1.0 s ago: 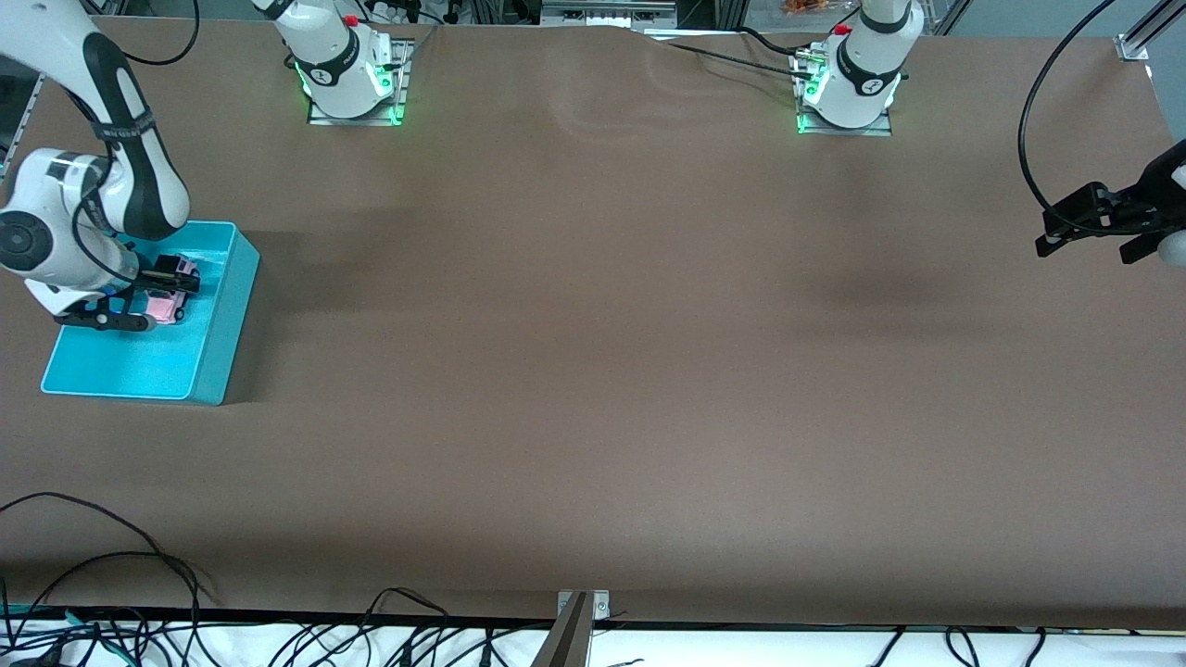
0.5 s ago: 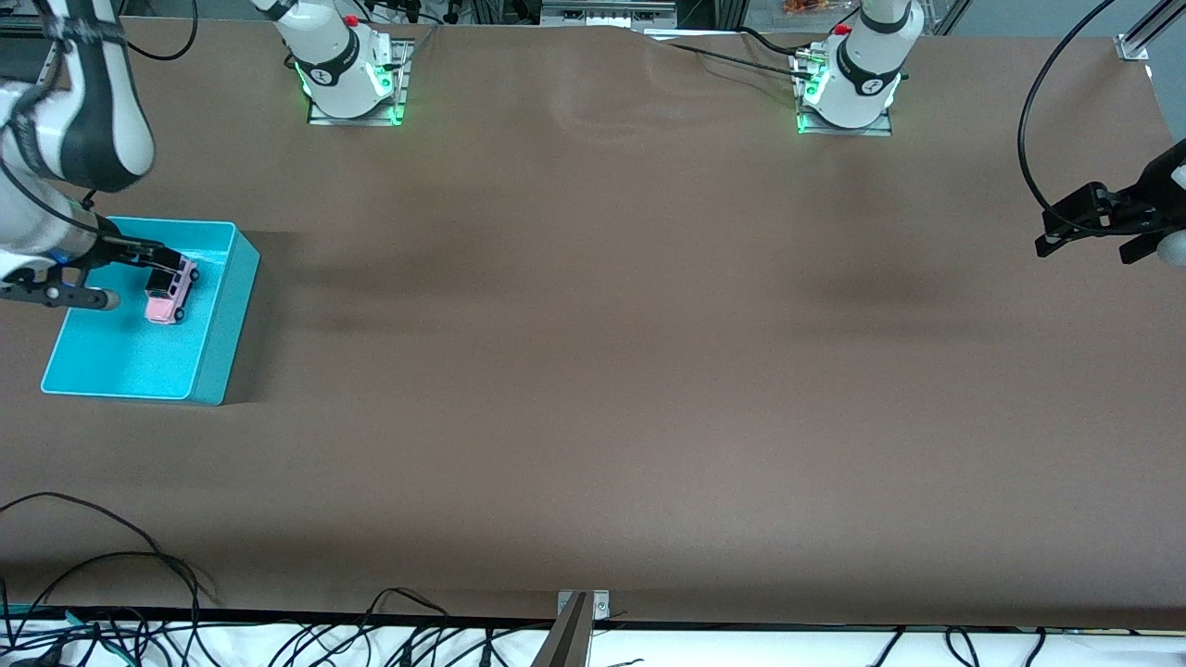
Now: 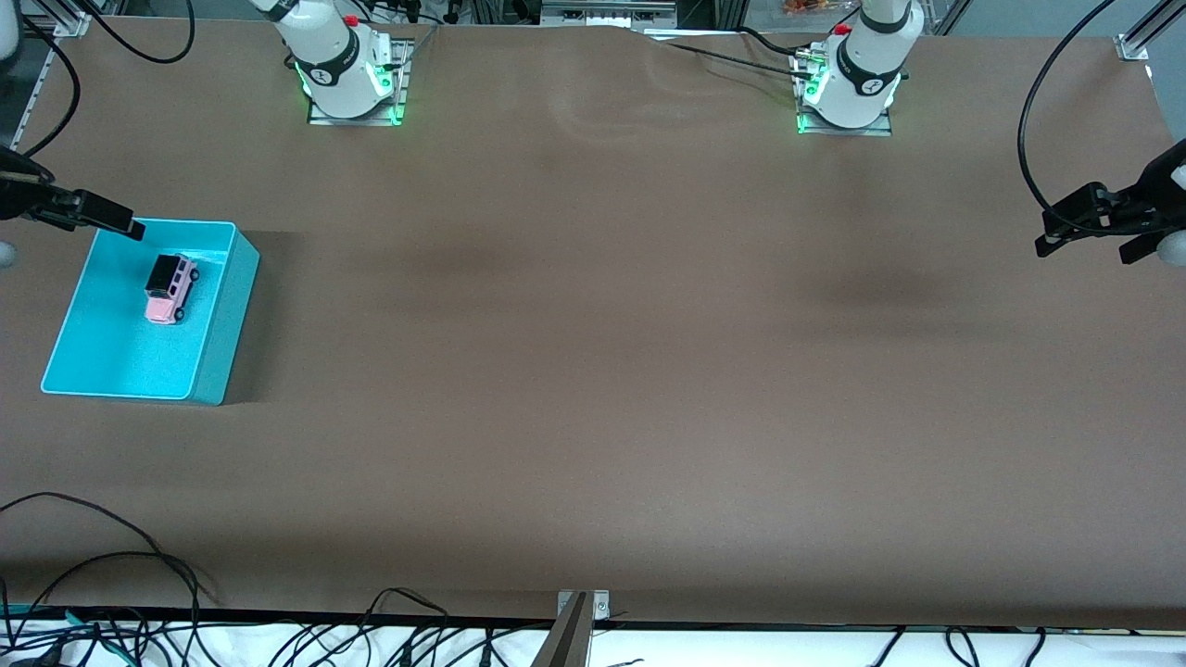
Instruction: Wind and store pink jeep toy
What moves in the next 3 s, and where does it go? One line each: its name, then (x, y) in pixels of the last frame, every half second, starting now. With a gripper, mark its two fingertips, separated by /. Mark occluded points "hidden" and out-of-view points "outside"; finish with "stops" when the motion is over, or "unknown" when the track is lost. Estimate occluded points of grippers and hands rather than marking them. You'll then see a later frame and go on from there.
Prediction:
robot's right gripper: (79, 225)/(140, 233) (120, 225)/(185, 231) (124, 227)/(190, 231) (119, 228)/(186, 231) (118, 232)/(185, 233) (116, 233)/(187, 233) (108, 233)/(181, 234)

